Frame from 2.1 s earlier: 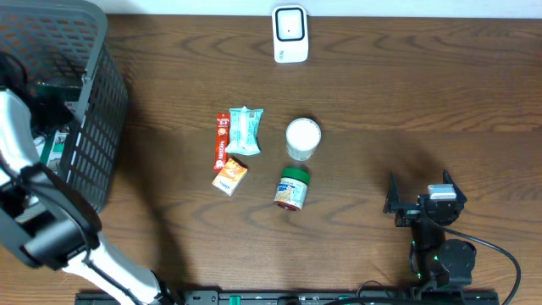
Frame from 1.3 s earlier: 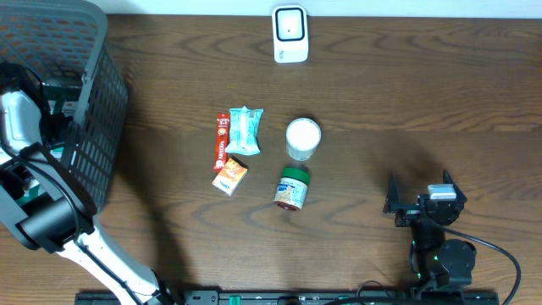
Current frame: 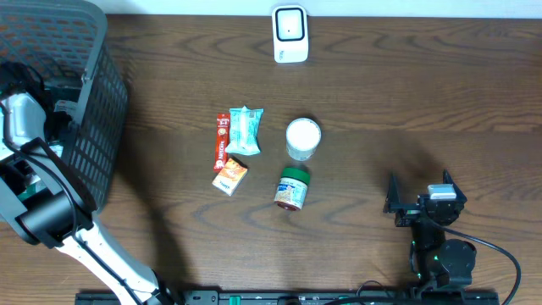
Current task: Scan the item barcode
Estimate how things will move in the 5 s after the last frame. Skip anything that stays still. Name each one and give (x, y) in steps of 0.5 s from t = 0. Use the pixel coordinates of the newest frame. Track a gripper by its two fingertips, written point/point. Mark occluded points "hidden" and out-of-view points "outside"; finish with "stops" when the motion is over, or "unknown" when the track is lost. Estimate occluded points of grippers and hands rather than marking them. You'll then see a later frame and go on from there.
green and white 3M pouch: (46, 143) (44, 143) (10, 129) (56, 129) (124, 134) (191, 138) (196, 145) (201, 152) (221, 150) (240, 152) (209, 147)
red Nescafe stick sachet: (222, 141) (222, 141) (222, 141) (222, 141) (222, 141) (222, 141) (222, 143) (222, 144) (239, 146) (254, 147) (252, 147)
light teal packet: (245, 130) (245, 130) (245, 130) (245, 130) (245, 130) (245, 130) (245, 130) (245, 130) (255, 131) (272, 136) (272, 135)
small orange tissue pack: (229, 176) (229, 176) (229, 176) (229, 176) (229, 176) (229, 176) (231, 176) (232, 175) (253, 175) (269, 178) (269, 178)
robot's left gripper: (34, 146)/(66, 140) (48, 146)/(52, 145) outside (1, 45)/(4, 43) (146, 99)/(149, 99) (187, 135)/(189, 135) (193, 151)/(194, 150) (199, 153)/(201, 153) (225, 153)/(228, 152) (240, 155)/(243, 154) (208, 148)/(214, 146)

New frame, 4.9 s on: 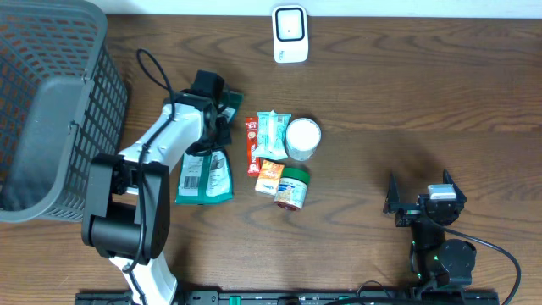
robot's left gripper: (211, 147)/(213, 146) (206, 153)/(233, 145) (217, 129)/(219, 129) (196, 142)/(214, 137) (131, 113)/(162, 95) (124, 116)/(157, 96) stops
robot's right gripper: (392, 174)/(440, 172) (392, 174)/(440, 172) (392, 174)/(440, 172) (392, 174)/(440, 172) (392, 174)/(440, 172) (392, 174)/(440, 172) (392, 174)/(440, 172) (385, 174)/(432, 167) (399, 150)/(449, 142) (377, 133)/(389, 134) (311, 119)/(311, 119)

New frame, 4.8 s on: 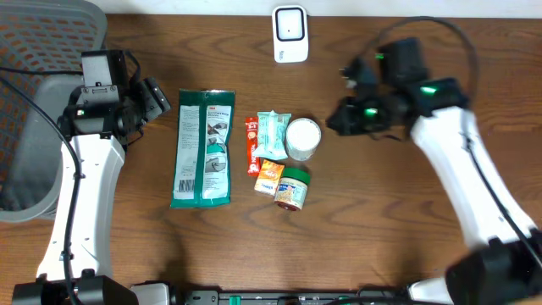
white tub with blue label: (303, 139) (303, 139) (309, 137) (309, 126) (303, 116) (303, 116) (303, 116) (312, 110) (305, 97) stops
robot's right gripper: (324, 122)/(324, 122) (308, 124)/(308, 124) (319, 129)/(319, 129) (345, 144)/(345, 144) (337, 131)/(337, 131) (309, 104)/(309, 104) (317, 112)/(317, 112) (343, 137)/(343, 137) (332, 119)/(332, 119) (304, 84)/(304, 84) (316, 100)/(316, 100)

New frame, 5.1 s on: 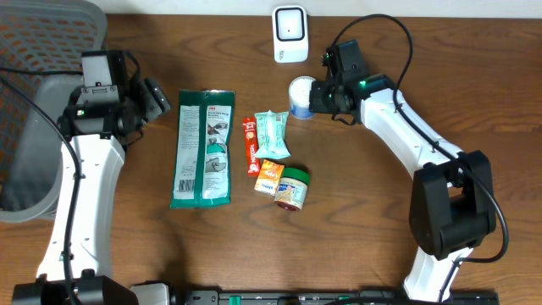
white tub with blue label: (305, 97) (305, 97) (308, 102) (312, 108) (313, 111) (311, 114) (306, 118) (325, 123) (360, 129) (383, 137) (373, 147)
robot's right gripper: (317, 100)/(317, 100) (308, 93)/(308, 93) (317, 116)/(317, 116) (328, 135)/(328, 135) (327, 94)/(327, 94) (313, 91)/(313, 91) (293, 86)/(293, 86) (299, 106)/(299, 106) (324, 114)/(324, 114) (411, 122)/(411, 122) (397, 132)/(397, 132)

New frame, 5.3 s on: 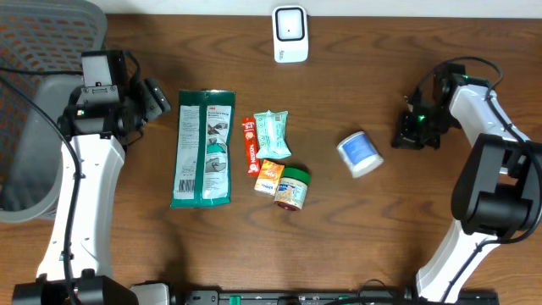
small orange tissue pack: (269, 178) (269, 178) (269, 178) (269, 178) (266, 178) (253, 178) stops
jar with green lid: (291, 189) (291, 189) (291, 189) (291, 189) (289, 189) (282, 191) (278, 193) (270, 199) (274, 197) stops
white tub with blue label: (360, 154) (340, 164) (331, 167) (325, 169) (321, 171) (310, 176) (306, 178) (299, 184) (303, 182) (310, 176) (317, 169)
robot's right gripper: (392, 145)/(392, 145) (375, 144)/(375, 144) (367, 152)/(367, 152) (341, 153)/(341, 153) (339, 156)/(339, 156) (325, 166)/(325, 166) (315, 163)/(315, 163) (303, 172)/(303, 172) (292, 176)/(292, 176) (331, 140)/(331, 140) (318, 152)/(318, 152)

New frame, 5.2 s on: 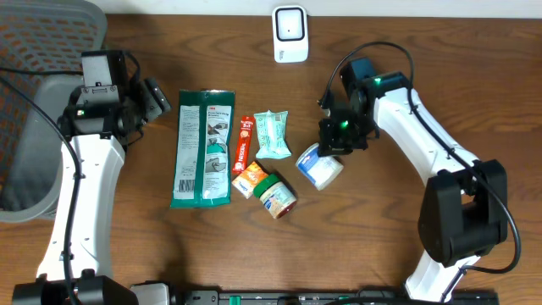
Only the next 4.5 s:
white tub with blue label: (319, 166) (312, 173) (304, 179) stops
robot's right gripper: (319, 154)/(319, 154) (323, 155)/(323, 155) (313, 159)/(324, 159) (300, 169)/(324, 164) (301, 170)/(325, 163) (301, 168)/(323, 162) (304, 163)/(323, 157) (304, 161)/(324, 155) (292, 96)/(319, 91) (285, 121)/(302, 121)

